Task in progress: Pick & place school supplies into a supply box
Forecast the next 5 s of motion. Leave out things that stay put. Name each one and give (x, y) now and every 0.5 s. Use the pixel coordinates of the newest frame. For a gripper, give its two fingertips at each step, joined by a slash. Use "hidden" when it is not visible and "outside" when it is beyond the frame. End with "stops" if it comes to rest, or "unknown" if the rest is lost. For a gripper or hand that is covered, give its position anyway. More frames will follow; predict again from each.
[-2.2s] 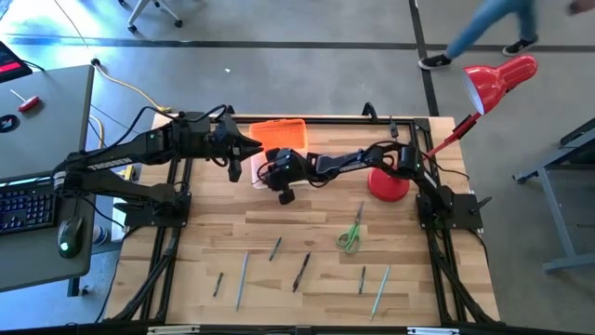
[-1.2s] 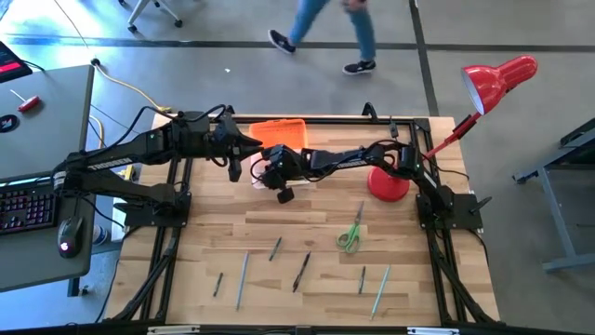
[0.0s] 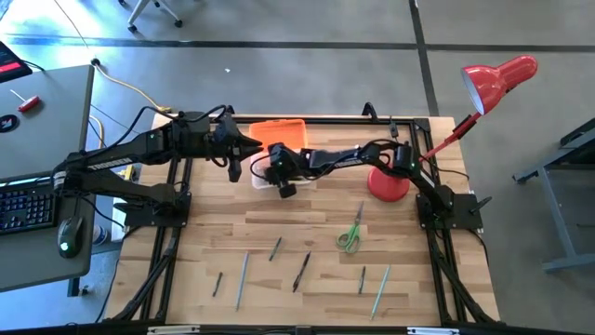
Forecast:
robot's left gripper: (262, 143)/(263, 148) (253, 156)/(254, 161) (224, 226)/(226, 229) (192, 277)/(197, 279) (209, 287)/(214, 289) (214, 281)/(218, 283) (213, 280)/(217, 282) (211, 282)/(216, 285) (214, 288)/(218, 291) (244, 283)/(247, 287) (233, 286)/(237, 289)
robot's right gripper: (268, 175)/(267, 173) (265, 180)/(264, 177) (286, 204)/(286, 201) (294, 207)/(293, 205) stops

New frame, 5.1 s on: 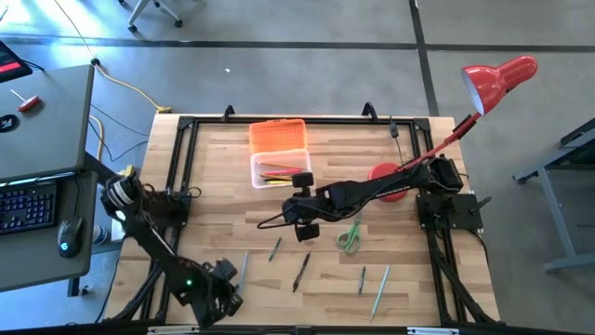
light blue pencil: (242, 281) (242, 281) (253, 283) (259, 283) (264, 283) stops
robot's left gripper: (233, 285)/(236, 288) (235, 276)/(236, 277) (244, 253)/(245, 254) (251, 230)/(255, 234) (251, 233)/(257, 238) (252, 238)/(257, 242) (253, 238)/(259, 241) (256, 237)/(257, 238) (274, 201)/(275, 202) (286, 171)/(287, 172) (281, 163)/(285, 167)
robot's right gripper: (292, 205)/(292, 203) (292, 205)/(292, 203) (291, 208)/(291, 206) (291, 208)/(291, 206) (292, 208)/(291, 206) (292, 206)/(292, 204) (295, 207)/(295, 205) (296, 229)/(296, 226) (303, 254)/(303, 251) (307, 262)/(307, 259) (305, 259)/(305, 257)

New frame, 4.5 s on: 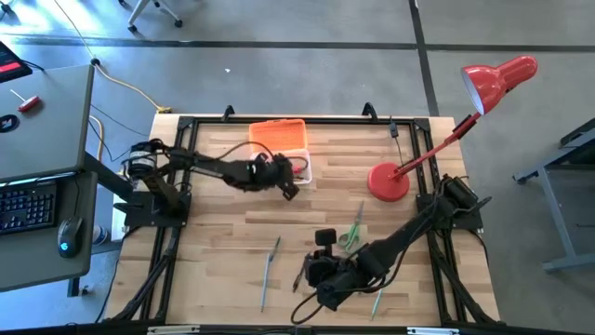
robot's left gripper: (286, 171)/(288, 172) (281, 163)/(284, 166) (278, 162)/(284, 169) (260, 191)/(266, 197) (268, 235)/(273, 240) (275, 232)/(280, 237) (276, 231)/(279, 233) (284, 218)/(284, 218) (287, 194)/(288, 195) (241, 201)/(243, 202) (235, 199)/(242, 203)
robot's right gripper: (307, 262)/(307, 260) (305, 259)/(306, 257) (305, 252)/(305, 250) (312, 250)/(312, 248) (312, 250)/(312, 248) (311, 251)/(311, 248) (311, 250)/(311, 248) (309, 251)/(309, 248) stops

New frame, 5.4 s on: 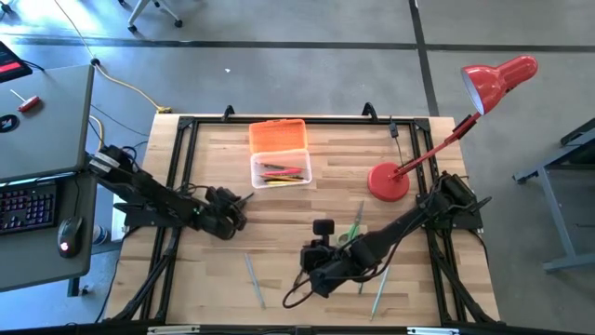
green crayon: (245, 199) (247, 200) (268, 204) (271, 167) (274, 169) stops
black pen: (302, 273) (302, 273) (302, 273) (302, 273) (294, 308) hidden hidden hidden (298, 267) (302, 261) (302, 262)
robot's left gripper: (240, 198)/(245, 203) (247, 202)/(247, 203) (267, 203)/(267, 204) (271, 165)/(273, 168) (271, 166)/(276, 171) stops
robot's right gripper: (304, 251)/(305, 248) (305, 251)/(305, 249) (305, 252)/(305, 250) (304, 253)/(305, 250) (294, 280)/(293, 278) (300, 285)/(299, 283) (297, 284)/(296, 282) (277, 288)/(276, 287) (284, 271)/(284, 269) (296, 261)/(295, 258) (298, 260)/(299, 254)

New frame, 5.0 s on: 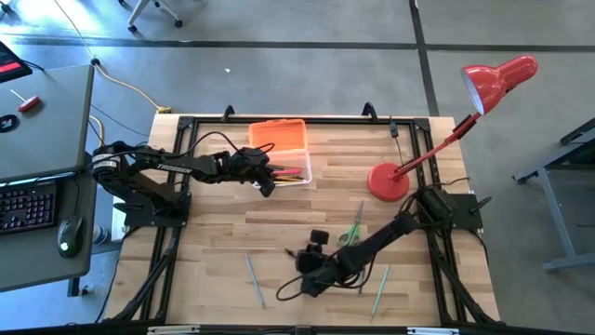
black pen: (302, 262) (313, 252) (305, 253) (305, 253) (304, 243) (303, 193) (294, 171) (281, 181) stops
robot's left gripper: (273, 170)/(277, 175) (273, 169)/(277, 174) (273, 168)/(277, 173) (273, 168)/(277, 172) (273, 167)/(277, 172) (274, 172)/(278, 177) (278, 200)/(279, 205) (269, 247)/(269, 252) (253, 269)/(253, 275) (240, 265)/(239, 273) (259, 274)/(253, 281)
robot's right gripper: (298, 260)/(299, 254) (312, 248)/(314, 244) (299, 251)/(300, 248) (297, 250)/(299, 245) (292, 244)/(292, 243) (286, 183)/(287, 182) (284, 166)/(284, 164) (267, 174)/(267, 171) (264, 223)/(262, 217) (273, 267)/(270, 261) (283, 278)/(280, 273)

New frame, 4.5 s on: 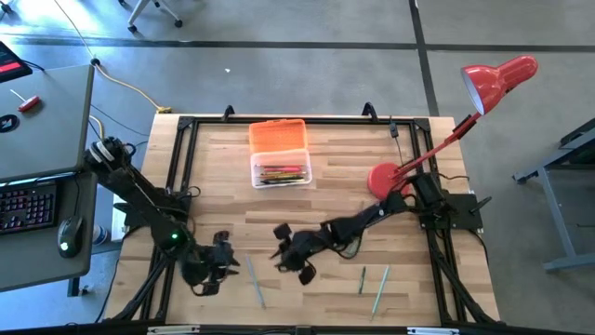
light blue pencil: (255, 281) (264, 274) (273, 268) (280, 263) (286, 260) (293, 257) (293, 253) (293, 250) (291, 249) (289, 243) (286, 218)
robot's left gripper: (240, 265)/(239, 273) (259, 274)/(253, 281) (260, 284)/(253, 289) (281, 267)/(276, 273) (293, 242)/(288, 249) (295, 212)/(295, 220) (283, 213)/(283, 222) (280, 212)/(281, 221) (280, 212)/(281, 220) (280, 211)/(281, 220) (267, 197)/(271, 205)
robot's right gripper: (273, 267)/(270, 261) (283, 278)/(280, 273) (286, 277)/(284, 272) (299, 274)/(298, 268) (293, 251)/(296, 245) (293, 271)/(296, 265) (289, 262)/(292, 257) (290, 261)/(293, 255) (299, 254)/(303, 249) (297, 245)/(297, 244) (295, 193)/(295, 193)

